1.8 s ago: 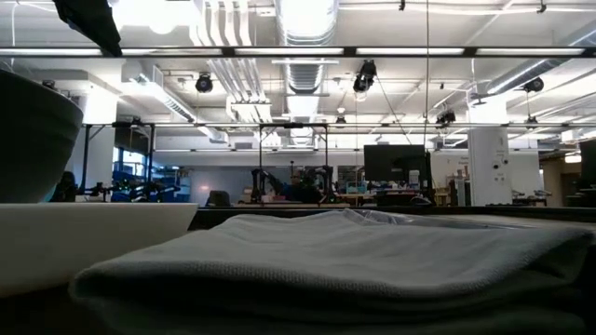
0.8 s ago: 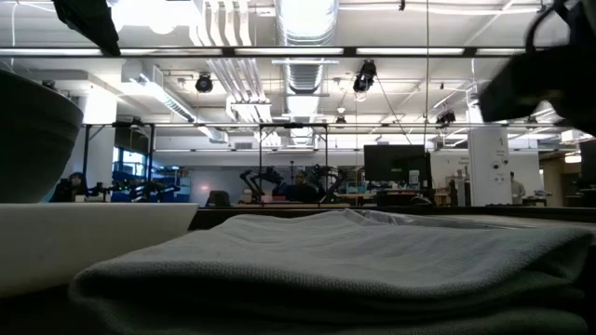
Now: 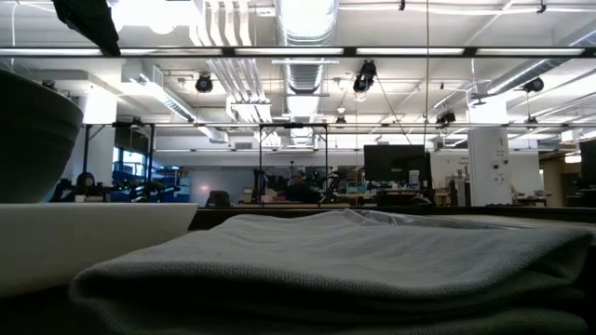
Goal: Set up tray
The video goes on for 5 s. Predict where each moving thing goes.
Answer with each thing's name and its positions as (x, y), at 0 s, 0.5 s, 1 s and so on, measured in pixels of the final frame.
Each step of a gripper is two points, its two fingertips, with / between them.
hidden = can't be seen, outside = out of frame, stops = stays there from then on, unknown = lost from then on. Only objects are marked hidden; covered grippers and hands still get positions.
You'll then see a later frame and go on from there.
fork with white and teal handle: hidden hidden hidden hidden (517, 71) (267, 153) (232, 225) (229, 249) (290, 250) stops
robot's right gripper: outside outside outside outside outside (254, 160)/(258, 161) (225, 212)/(231, 214) (232, 238)/(259, 246) (307, 197)/(358, 206) outside outside

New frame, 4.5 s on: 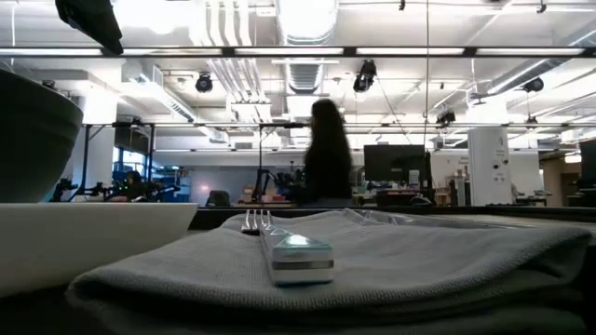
fork with white and teal handle: (290, 250) (290, 250) (290, 250) (290, 250) (290, 250) (290, 250) (290, 250) (290, 250) (290, 250) (281, 250) (270, 250)
knife with white and teal handle: hidden hidden hidden hidden hidden hidden hidden (551, 123) (369, 170) (344, 214) (370, 254)
robot's left gripper: (118, 51)/(118, 43) (118, 51)/(117, 43) (121, 55)/(120, 49) (121, 57)/(120, 51) (121, 58)/(121, 52) (121, 58)/(121, 52) (121, 58)/(121, 52) (122, 58)/(121, 52) (122, 58)/(122, 52) (120, 60)/(120, 54) (116, 71)/(115, 66)
robot's right gripper: outside outside outside/(427, 4) (541, 101)/(584, 96) outside outside outside (563, 200)/(567, 201) (312, 130)/(315, 132) (269, 222)/(273, 223) (311, 229)/(316, 230)

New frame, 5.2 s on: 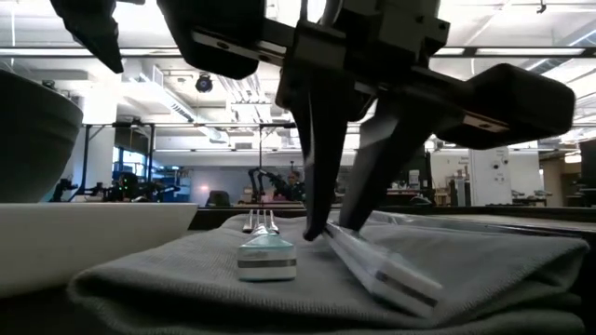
robot's right gripper: (319, 241)/(332, 245) (303, 235)/(344, 245) (559, 140)/outside outside outside outside outside outside outside outside outside

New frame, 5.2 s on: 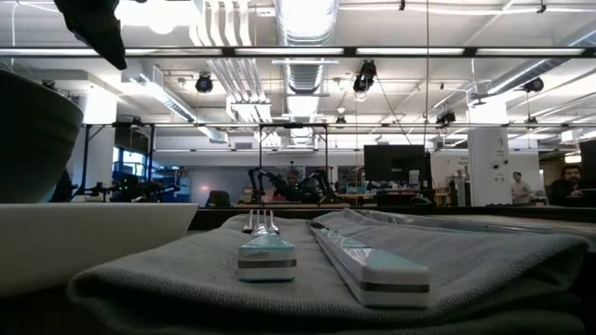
knife with white and teal handle: (372, 267) (372, 267) (372, 267) (372, 267) (372, 267) (372, 267) (376, 268) (381, 269) stops
spoon with teal handle: hidden hidden hidden (521, 86) (377, 133) (380, 207) (387, 227) (396, 235) (402, 241) stops
robot's right gripper: outside outside outside (511, 118)/(517, 122) (340, 138)/(345, 140) (327, 186)/(335, 189) (348, 236)/(365, 240) (333, 219)/(367, 229) (300, 138)/(332, 151) (282, 178)/(312, 190) (298, 214)/(329, 225)

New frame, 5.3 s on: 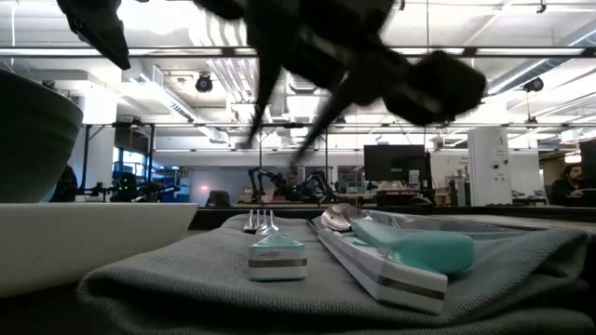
fork with white and teal handle: (274, 249) (274, 249) (274, 249) (272, 249) (266, 249) (255, 248) (239, 246) (223, 244) stops
knife with white and teal handle: (383, 269) (383, 269) (383, 269) (391, 269) (398, 268) (399, 265) (376, 257) (354, 249) (316, 223) (318, 236) (318, 247)
spoon with teal handle: (404, 242) (404, 242) (404, 242) (411, 239) (417, 237) (419, 237) (400, 232) (382, 227) (374, 234) stops
folded grey cloth napkin: (332, 276) (332, 276) (332, 276) (333, 276) (333, 275) (332, 275) (310, 274) (289, 272) stops
robot's right gripper: (253, 156)/(286, 172) (241, 128)/(275, 145) (299, 189)/(334, 194) (308, 215)/(334, 218) (289, 236)/(313, 239) (308, 226)/(330, 228) (313, 251)/(328, 252) (285, 241)/(292, 241) (278, 230)/(286, 231) (282, 232)/(289, 233) (275, 231)/(300, 235)

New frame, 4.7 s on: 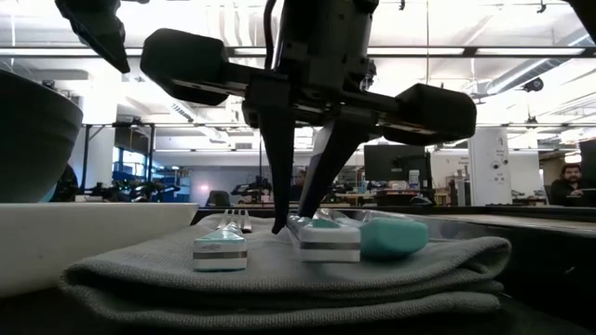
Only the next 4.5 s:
fork with white and teal handle: (223, 244) (223, 244) (223, 244) (223, 244) (223, 244) (207, 228) (186, 209) (166, 189) (161, 221) (158, 241)
knife with white and teal handle: (322, 237) (315, 254) (312, 261) stops
robot's right gripper: (284, 233)/(292, 234) (266, 226)/(307, 233) (256, 149)/(281, 155) (234, 148)/(235, 148) (213, 170)/(213, 171) (203, 195)/(203, 195) (222, 221)/(222, 222) (236, 232)/(236, 232) (241, 221)/(241, 221) (208, 175)/(210, 175)

